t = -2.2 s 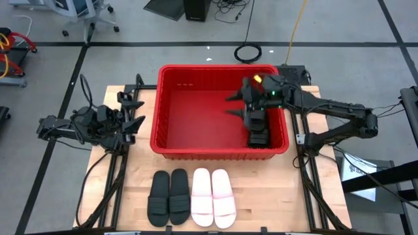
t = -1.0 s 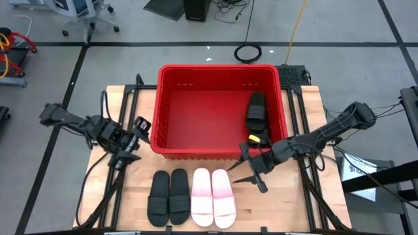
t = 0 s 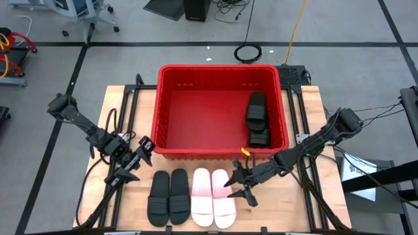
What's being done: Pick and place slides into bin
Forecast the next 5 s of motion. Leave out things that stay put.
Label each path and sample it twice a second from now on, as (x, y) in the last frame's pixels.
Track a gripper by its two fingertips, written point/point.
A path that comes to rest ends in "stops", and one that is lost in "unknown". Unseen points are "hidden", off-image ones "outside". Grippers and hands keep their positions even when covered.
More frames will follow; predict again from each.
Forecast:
pink slide sandal: (223, 198) (223, 198) (224, 199) (224, 199) (225, 201) (225, 201) (225, 200) (225, 200) (223, 202) (225, 175) (226, 148)
robot's left gripper: (150, 166)/(138, 180) (150, 168)/(138, 182) (150, 168)/(138, 182) (150, 168)/(138, 182) (150, 168)/(138, 181) (150, 168)/(138, 181) (150, 168)/(138, 181) (150, 168)/(138, 181) (150, 168)/(138, 181) (152, 162)/(142, 176) (158, 151)/(152, 166)
robot's right gripper: (227, 197)/(224, 188) (225, 203)/(223, 194) (220, 206)/(219, 197) (225, 210)/(223, 202) (226, 209)/(225, 207) (225, 208)/(225, 207) (225, 207)/(225, 207) (225, 208)/(225, 208) (224, 213)/(224, 212) (226, 213)/(226, 213) (232, 186)/(232, 186)

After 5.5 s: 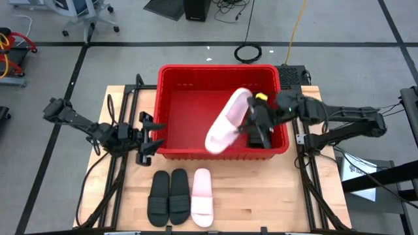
pink slide sandal: (228, 121) (236, 95) (234, 104) (234, 117) (235, 124) (235, 128) stops
robot's left gripper: (165, 125)/(165, 138) (166, 106)/(166, 118) (168, 96)/(168, 108) (169, 97)/(170, 108) (170, 97)/(170, 108) (170, 97)/(170, 108) (170, 97)/(170, 109) (170, 97)/(170, 109) (171, 98)/(171, 109) (171, 98)/(171, 109) (169, 103)/(168, 115)
robot's right gripper: (235, 129)/(235, 129) (242, 95)/(242, 95) (237, 106)/(237, 106) (235, 118)/(235, 118) (235, 127)/(235, 127) (235, 131)/(235, 131) (235, 132)/(235, 131) (236, 131)/(235, 128) (234, 118)/(233, 114) (227, 101)/(226, 95) (222, 124)/(220, 118)

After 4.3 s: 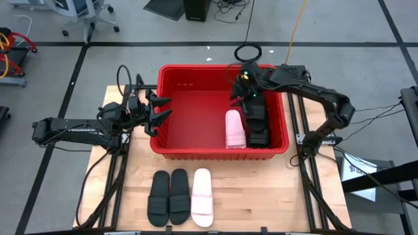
robot's left gripper: (171, 98)/(171, 109) (170, 98)/(170, 110) (164, 116)/(160, 130) (163, 137)/(157, 151) (157, 147)/(149, 162) (155, 156)/(146, 169) stops
robot's right gripper: (229, 104)/(228, 99) (223, 111)/(222, 105) (221, 152)/(217, 146) (218, 175)/(216, 168) (221, 182)/(218, 175) (214, 198)/(212, 191) (209, 200)/(207, 194) (210, 202)/(208, 196) (209, 201)/(208, 195) (208, 199)/(207, 193) (206, 208)/(204, 203)

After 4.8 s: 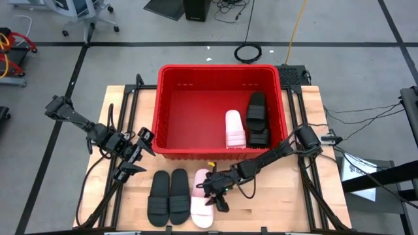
pink slide sandal: (202, 198) (204, 201) (204, 201) (204, 199) (204, 200) (215, 162) (228, 114) (241, 76) (237, 84) (233, 98) (233, 108)
robot's left gripper: (154, 156)/(145, 170) (154, 156)/(145, 170) (154, 156)/(145, 170) (154, 156)/(145, 170) (154, 156)/(145, 170) (153, 155)/(145, 169) (161, 143)/(156, 158) (164, 120)/(164, 134) (163, 105)/(165, 116) (166, 106)/(168, 118) (167, 104)/(169, 116)
robot's right gripper: (205, 205)/(203, 200) (207, 209)/(205, 205) (205, 206)/(205, 206) (206, 207)/(206, 207) (208, 209)/(208, 208) (220, 197)/(220, 196) (228, 135)/(228, 135) (244, 78)/(244, 78) (238, 92)/(238, 92) (235, 105)/(235, 105) (235, 114)/(235, 114)

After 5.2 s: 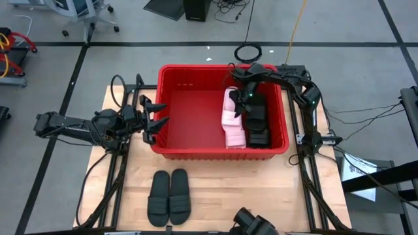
robot's left gripper: (167, 104)/(169, 116) (169, 107)/(170, 118) (169, 107)/(170, 119) (170, 108)/(171, 119) (169, 107)/(171, 120) (169, 120)/(168, 134) (169, 137)/(165, 151) (174, 156)/(168, 170) (168, 174)/(162, 184) (162, 195)/(158, 205) (161, 198)/(159, 209)
robot's right gripper: (235, 116)/(235, 116) (235, 117)/(234, 115) (237, 114)/(235, 110) (235, 100)/(234, 94) (228, 79)/(229, 73) (214, 108)/(212, 101) (215, 150)/(210, 143) (216, 176)/(212, 169) (222, 199)/(216, 192) (229, 209)/(223, 203) (227, 208)/(222, 201)

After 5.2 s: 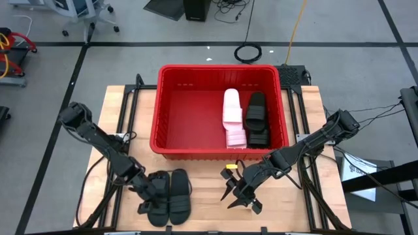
black slide sandal: (159, 198) (159, 198) (159, 200) (159, 201) (164, 200) (176, 184) (175, 132) (183, 91) (194, 100) (201, 111) (205, 118)
robot's left gripper: (161, 198)/(159, 208) (161, 198)/(159, 208) (163, 206)/(162, 211) (161, 215)/(160, 215) (159, 222)/(159, 222) (168, 198)/(168, 198) (173, 146)/(173, 146) (185, 103)/(185, 104) (197, 103)/(197, 103) (204, 119)/(203, 120) (208, 123)/(208, 124)
robot's right gripper: (227, 208)/(222, 201) (227, 208)/(222, 201) (227, 208)/(222, 201) (227, 208)/(221, 201) (226, 209)/(220, 202) (224, 207)/(218, 199) (228, 173)/(225, 163) (231, 143)/(230, 134) (230, 131)/(229, 122) (230, 126)/(229, 119) (231, 126)/(229, 118)

